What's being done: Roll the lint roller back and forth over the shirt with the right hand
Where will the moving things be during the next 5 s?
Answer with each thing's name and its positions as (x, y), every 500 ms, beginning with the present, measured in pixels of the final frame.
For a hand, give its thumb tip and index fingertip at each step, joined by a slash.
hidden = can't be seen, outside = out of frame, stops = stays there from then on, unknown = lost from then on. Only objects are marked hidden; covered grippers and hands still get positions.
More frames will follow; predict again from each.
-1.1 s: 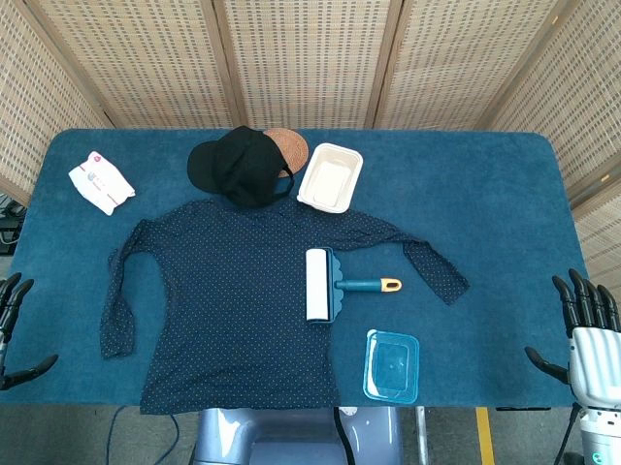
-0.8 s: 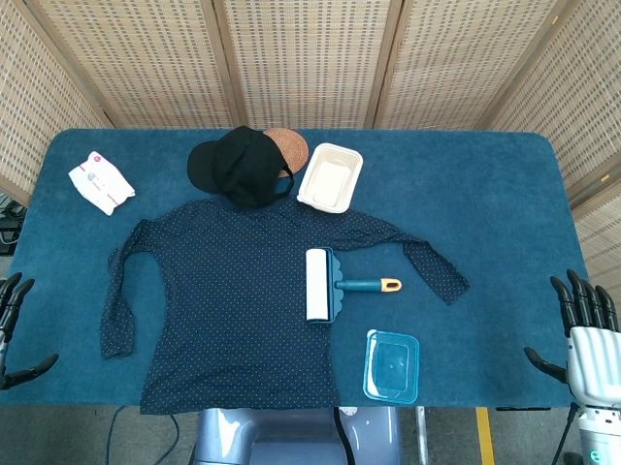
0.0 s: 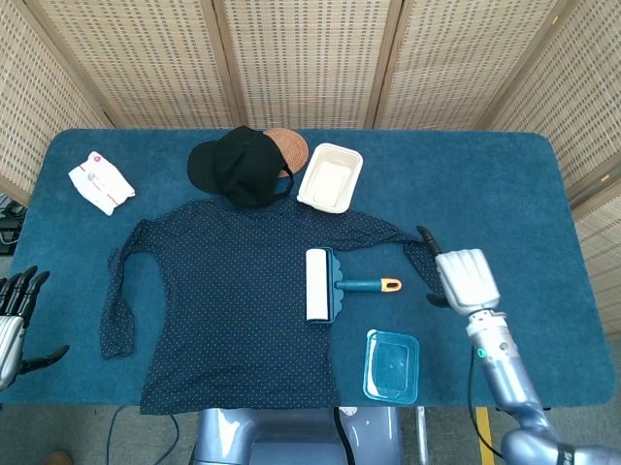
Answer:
teal lint roller: (339, 285) (339, 285) (339, 285) (339, 285) (339, 284) (320, 282) (293, 284) (294, 287) (335, 272) (324, 278) (282, 299)
left robot hand: (68, 347)/(49, 273) (63, 342)/(42, 268) (61, 340)/(38, 266) (62, 339)/(41, 266) stops
right robot hand: (429, 297)/(419, 228) (366, 306)/(357, 262) (359, 295)/(350, 264) (355, 292)/(349, 271) (359, 289)/(356, 273) (338, 285)/(334, 271) (305, 284)/(299, 270) (301, 287)/(295, 274) (341, 273)/(335, 261) (329, 280)/(323, 267) (288, 301)/(281, 288)

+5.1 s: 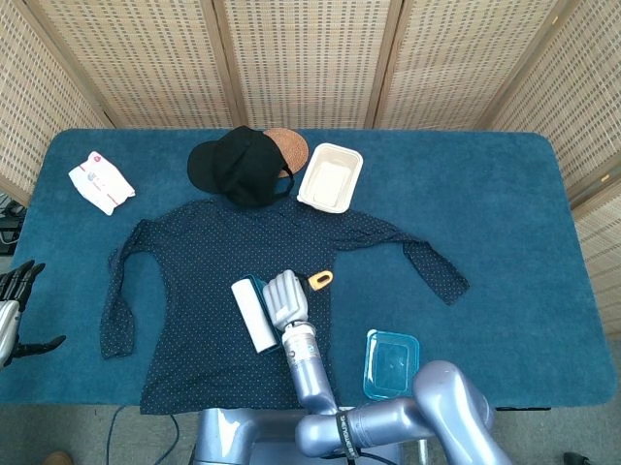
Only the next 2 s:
teal lint roller: (273, 304) (306, 286) (331, 275) stops
right robot hand: (278, 306)/(272, 294) (310, 288)/(304, 275) (336, 276)/(329, 263) (370, 274)/(354, 238) (411, 271)/(383, 204)

